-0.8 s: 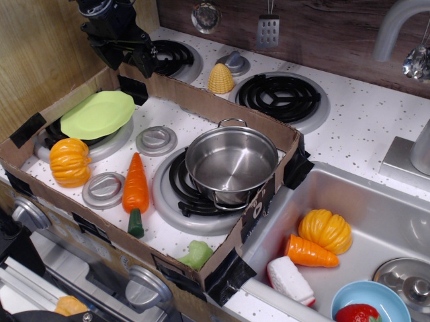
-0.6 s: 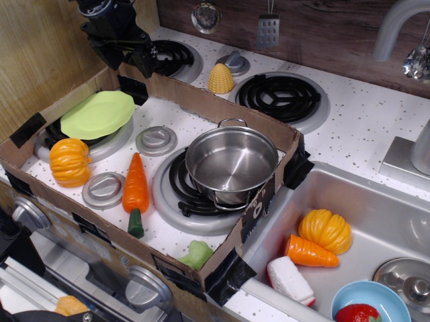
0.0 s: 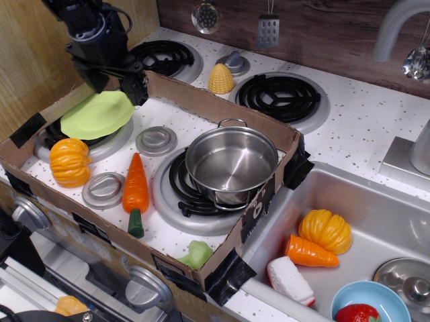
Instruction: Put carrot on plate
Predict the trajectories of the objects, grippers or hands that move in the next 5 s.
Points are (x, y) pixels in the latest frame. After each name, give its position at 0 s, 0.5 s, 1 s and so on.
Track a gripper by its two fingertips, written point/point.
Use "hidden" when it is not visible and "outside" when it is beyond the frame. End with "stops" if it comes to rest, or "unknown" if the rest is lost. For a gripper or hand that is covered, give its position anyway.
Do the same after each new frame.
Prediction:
orange carrot with green stem: (136, 193) (136, 193) (136, 193) (136, 193) (136, 193) (132, 188) (115, 167) (98, 146) (90, 110) (101, 85) (91, 101)
black robot gripper: (98, 92)/(136, 103) (75, 128)/(125, 135) (68, 156)/(122, 160) (82, 174)/(134, 177) (97, 193)/(146, 194) (106, 202)/(152, 203) (94, 175)/(135, 179) (82, 147)/(117, 154) (79, 108)/(106, 118) (90, 82)/(112, 95) (81, 97)/(102, 111)

